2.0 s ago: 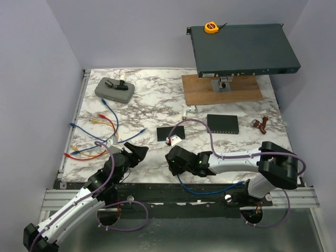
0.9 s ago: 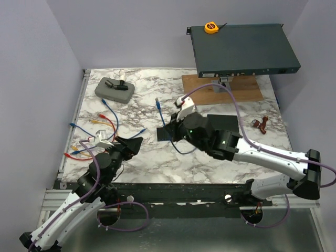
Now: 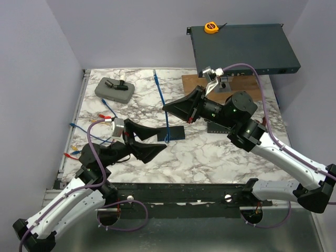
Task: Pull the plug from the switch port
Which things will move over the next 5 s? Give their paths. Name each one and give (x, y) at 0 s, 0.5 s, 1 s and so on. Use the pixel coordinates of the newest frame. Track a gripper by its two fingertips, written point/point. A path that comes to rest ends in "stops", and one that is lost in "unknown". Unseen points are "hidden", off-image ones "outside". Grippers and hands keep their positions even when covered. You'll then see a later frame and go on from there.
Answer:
blue ethernet cable: (164, 108) (164, 113) (165, 118) (142, 108) (112, 95) (83, 81) (93, 106) (96, 117) (97, 119) (100, 134) (100, 134)
robot's left gripper: (161, 130)/(166, 143) (170, 132)/(172, 141) (175, 138)/(175, 140) (174, 139)/(174, 139) (148, 115)/(148, 115) (100, 100)/(100, 100) (97, 119)/(97, 119) (100, 121)/(100, 121) (100, 117)/(103, 116) (95, 112)/(107, 106) (135, 119)/(148, 115)
robot's right gripper: (163, 106)/(163, 106) (163, 108)/(163, 108) (161, 110)/(161, 110) (162, 115)/(165, 109) (180, 112)/(191, 103) (190, 125)/(203, 117) (191, 133)/(204, 125) (193, 136)/(206, 128) (191, 136)/(204, 129) (191, 137)/(204, 130) (183, 141)/(196, 138)

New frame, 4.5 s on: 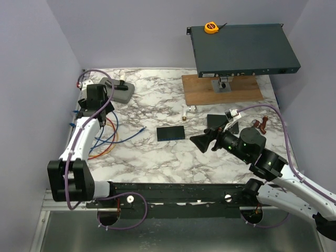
small black switch with blue ports: (171, 133) (171, 133) (171, 133) (171, 133) (171, 133) (171, 133) (174, 132) (177, 131) (180, 130) stops
robot's left gripper: (95, 113)/(106, 107) (134, 118)/(147, 114) (153, 131)/(164, 127) (154, 134)/(164, 130) (156, 135)/(166, 131) (156, 134)/(162, 132) (162, 132)/(165, 131) (166, 131)/(169, 131) (168, 131)/(171, 130) (169, 130)/(173, 129) (168, 132)/(176, 129)
robot's right gripper: (191, 137)/(204, 130) (183, 141)/(197, 138) (181, 133)/(191, 135) (181, 129)/(190, 132) (179, 132)/(186, 134) (180, 132)/(185, 133) (184, 130)/(187, 131) (189, 130)/(192, 131) (190, 129)/(194, 130) (191, 128)/(195, 130) (190, 128)/(197, 131)

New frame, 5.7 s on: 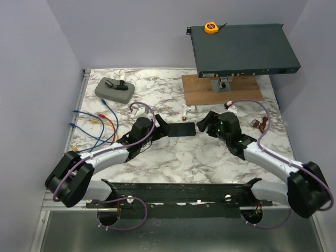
robot's left gripper: (159, 131)/(171, 126) (154, 145)/(165, 140) (155, 146)/(164, 142) (154, 147)/(164, 143) (157, 149)/(166, 145) (171, 138)/(181, 135) (202, 128)/(210, 128) (205, 125)/(213, 126) (208, 125)/(214, 125) (203, 128)/(213, 127) (205, 130)/(211, 129)
robot's right gripper: (199, 123)/(210, 127) (228, 124)/(239, 132) (233, 121)/(244, 130) (232, 117)/(243, 125) (229, 120)/(239, 126) (228, 123)/(237, 130) (229, 125)/(237, 132) stops

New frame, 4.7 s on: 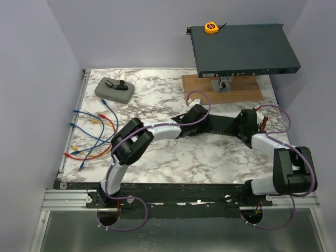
dark grey network switch: (222, 125) (222, 125) (221, 131) (218, 143) (209, 147) (198, 146) (198, 146) (197, 146) (189, 147) (183, 147) (183, 146)
robot's left gripper: (202, 128)/(211, 127) (205, 130)/(211, 130) (205, 137)/(209, 137) (202, 151)/(207, 152) (193, 161)/(196, 161) (182, 162)/(186, 163) (168, 153)/(176, 152) (178, 144)/(186, 143) (173, 149)/(178, 149) (167, 151)/(172, 150) (167, 150)/(172, 149)
robot's right gripper: (229, 126)/(237, 132) (231, 128)/(236, 133) (231, 134)/(236, 139) (230, 144)/(235, 150) (223, 148)/(227, 153) (209, 149)/(215, 154) (211, 144)/(220, 150) (208, 143)/(214, 146) (200, 144)/(204, 145) (194, 143)/(198, 144) (194, 143)/(199, 145)

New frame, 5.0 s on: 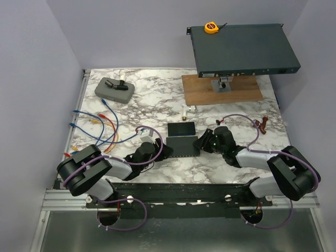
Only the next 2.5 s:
robot's left gripper: (167, 150)/(172, 149) (167, 150)/(174, 148) (165, 150)/(174, 148) (144, 150)/(157, 145) (128, 153)/(142, 145) unknown
robot's right gripper: (194, 143)/(199, 145) (195, 146)/(200, 148) (193, 145)/(202, 148) (203, 136)/(214, 136) (206, 134)/(221, 136) unknown

